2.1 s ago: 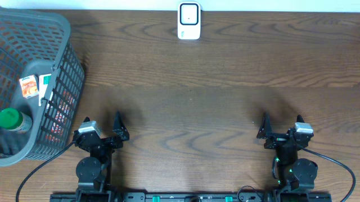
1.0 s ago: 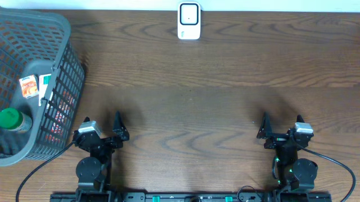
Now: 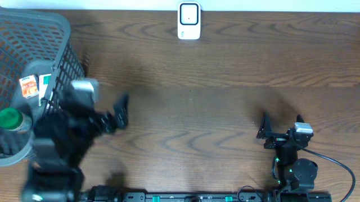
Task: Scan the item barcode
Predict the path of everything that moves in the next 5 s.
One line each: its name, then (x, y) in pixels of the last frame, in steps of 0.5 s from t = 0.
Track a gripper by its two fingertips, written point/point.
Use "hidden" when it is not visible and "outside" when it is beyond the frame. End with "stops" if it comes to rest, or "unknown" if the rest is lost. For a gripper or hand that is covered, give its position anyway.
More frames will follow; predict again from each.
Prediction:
white jar with green lid: (15, 120) (15, 120) (15, 120) (15, 120) (15, 120) (15, 120) (15, 120) (15, 120) (16, 120) (16, 120) (17, 103)
robot's left gripper: (88, 88)/(123, 91) (29, 71)/(72, 60) outside/(16, 68) outside outside outside/(11, 101) outside/(27, 106) outside/(22, 113) (2, 131)/(28, 115) (7, 126)/(24, 115) outside/(6, 101)

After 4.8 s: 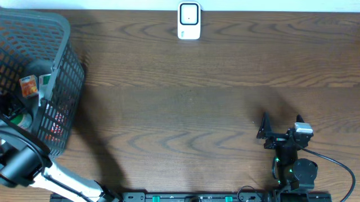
white jar with green lid: (15, 118) (20, 80) (40, 54) (124, 75) (153, 90) (165, 102) (167, 104) stops
robot's left gripper: (6, 125)/(23, 113) outside (42, 61)/(56, 47) (123, 79)/(142, 72) (143, 93)/(161, 90) (158, 101)/(175, 110) (149, 95)/(171, 111) outside/(34, 56) outside/(28, 77) (25, 101)/(53, 91) (36, 106)/(61, 97)

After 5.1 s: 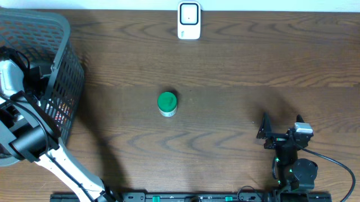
white and green box: (46, 90) (45, 90) (43, 87) (9, 63) (65, 59) (144, 78) (207, 95) (211, 107) stops
robot's left gripper: (35, 106)/(61, 97) (43, 101)/(57, 96) (41, 100)/(53, 94) (6, 74)/(20, 66) (73, 72)/(88, 69) (151, 87)/(165, 92) (203, 101)/(215, 106) (203, 113)/(212, 121) (190, 99)/(203, 116) (111, 57)/(154, 74) outside/(5, 72)

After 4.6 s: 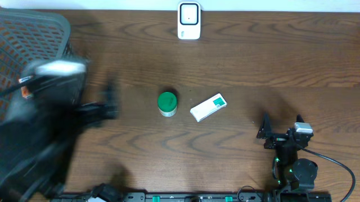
small orange box: (29, 86) (29, 86) (29, 86) (29, 86) (29, 86) (29, 86) (31, 90) (19, 59) (83, 58) (180, 84) (215, 101)
robot's left gripper: (54, 67)/(106, 70) outside/(6, 60) outside/(1, 63) (3, 91)/(31, 77) (8, 92)/(35, 81) (19, 93)/(39, 85) (26, 95)/(38, 89) outside/(9, 56) (95, 64)/(111, 62) (182, 86)/(195, 92) (207, 101)/(218, 109)

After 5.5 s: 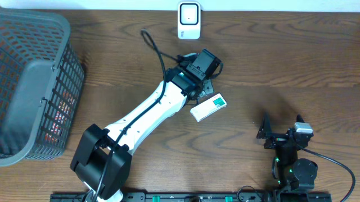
robot's left gripper: (191, 89)/(204, 85) (194, 102)/(202, 91) (196, 108)/(201, 96) (189, 91)/(192, 77) (187, 94)/(193, 72) (189, 72)/(204, 51) (54, 73)/(75, 43) outside outside/(1, 96) (16, 113)/(39, 96) (26, 115)/(50, 104)

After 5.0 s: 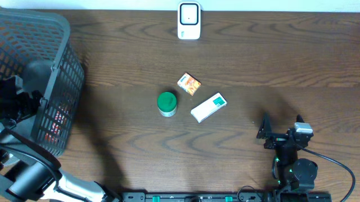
red snack packet: (60, 117) (60, 117) (58, 118) (53, 117) (41, 116) (40, 115) (48, 115) (48, 115) (48, 115) stops
robot's left gripper: (26, 115)/(50, 104) (40, 121)/(61, 111) (38, 120)/(61, 111) (40, 115)/(62, 112) (28, 118)/(40, 114) (21, 126)/(46, 115) (23, 111)/(49, 101) (23, 108)/(50, 103) (30, 106)/(58, 106) (34, 111)/(61, 110) (45, 108)/(54, 108)

